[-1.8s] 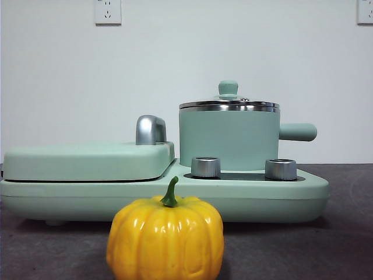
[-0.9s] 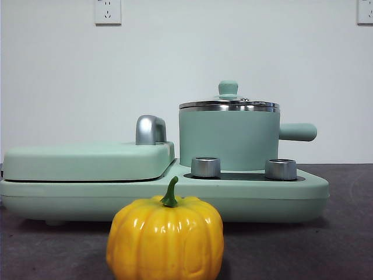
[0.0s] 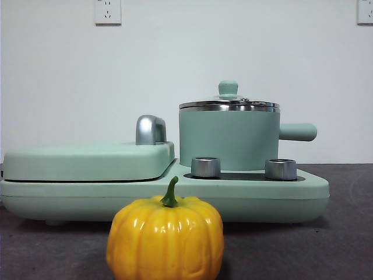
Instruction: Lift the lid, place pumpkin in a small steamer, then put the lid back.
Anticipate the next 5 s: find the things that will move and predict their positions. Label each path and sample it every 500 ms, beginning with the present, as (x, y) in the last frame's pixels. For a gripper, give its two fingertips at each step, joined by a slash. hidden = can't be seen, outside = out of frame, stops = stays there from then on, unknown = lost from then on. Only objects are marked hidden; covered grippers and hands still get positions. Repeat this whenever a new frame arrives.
left gripper: outside (34, 27)/(38, 23) (53, 22)/(62, 14) (104, 12)/(119, 3) (160, 26)/(179, 16) (198, 53)/(220, 45) (217, 76)/(238, 72) (218, 89)/(241, 86) (218, 88)/(242, 84) (219, 89)/(241, 85) (219, 90)/(239, 87)

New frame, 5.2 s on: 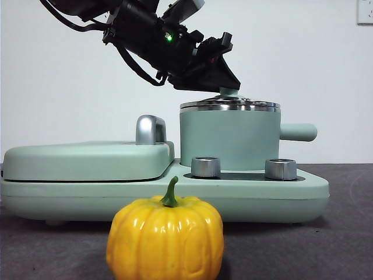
glass lid with green knob: (230, 99) (227, 95) (209, 68) (158, 59) (97, 44) (51, 28) (42, 15) stops
yellow toy pumpkin: (165, 239) (165, 239) (165, 239) (165, 239) (165, 239) (165, 239) (165, 239) (165, 239) (165, 239) (165, 235) (182, 189)
left gripper: (220, 90)/(239, 87) (216, 83)/(235, 80) (200, 53)/(219, 50) (152, 41)/(173, 40) (96, 24)/(118, 25) (49, 6)/(71, 7) (40, 0)/(62, 0) stops
right gripper: outside outside outside outside (329, 5)/(339, 19) (272, 42)/(278, 59) (193, 103)/(210, 109) (154, 172)/(183, 159) (149, 219)/(188, 192) (151, 246)/(193, 214) (167, 183)/(214, 163)

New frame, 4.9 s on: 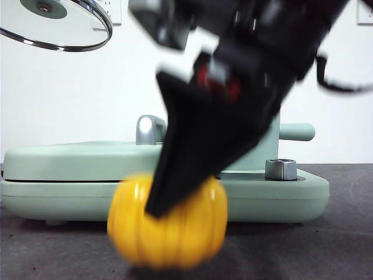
glass lid with green knob: (42, 15) (42, 15) (43, 14) (44, 13) (44, 13) (45, 14) (46, 14) (47, 13) (47, 13) (48, 12) (67, 16)
yellow toy pumpkin: (167, 217) (238, 83) (252, 59) (249, 47) (230, 68) (223, 108) hidden hidden hidden hidden hidden
right gripper: (153, 213)/(199, 187) (219, 68)/(271, 72) (229, 44)/(287, 49) (225, 35)/(281, 39) (210, 61)/(256, 62) (205, 102)/(245, 102) (204, 127)/(240, 127) (202, 135)/(238, 134) (203, 103)/(238, 105) (218, 49)/(254, 55) (269, 44)/(308, 52)

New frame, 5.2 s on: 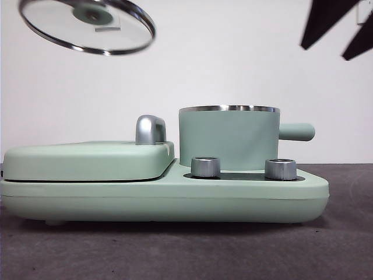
glass lid with green knob: (87, 22) (157, 48) (204, 80) (221, 91) (228, 97) stops
left gripper: (85, 1)/(107, 1) (149, 29)/(170, 26) (194, 65)/(214, 61) (211, 78)/(230, 75) (219, 86)/(237, 82) (219, 87)/(238, 84) (219, 86)/(242, 81) (167, 77)/(195, 66) (86, 67)/(119, 46) (10, 62)/(23, 35) outside
right gripper: (304, 47)/(345, 58) (360, 49)/(372, 64) outside outside outside outside outside outside (351, 37)/(372, 50) (320, 56)/(360, 65) (333, 67)/(351, 71)

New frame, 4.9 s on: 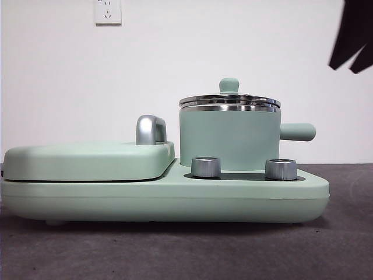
right gripper: (332, 68)/(354, 71) (336, 66)/(342, 69) (336, 66)/(342, 69) (336, 66)/(342, 69) (335, 66)/(341, 68) (337, 63)/(343, 65) (347, 50)/(353, 52) outside outside outside outside

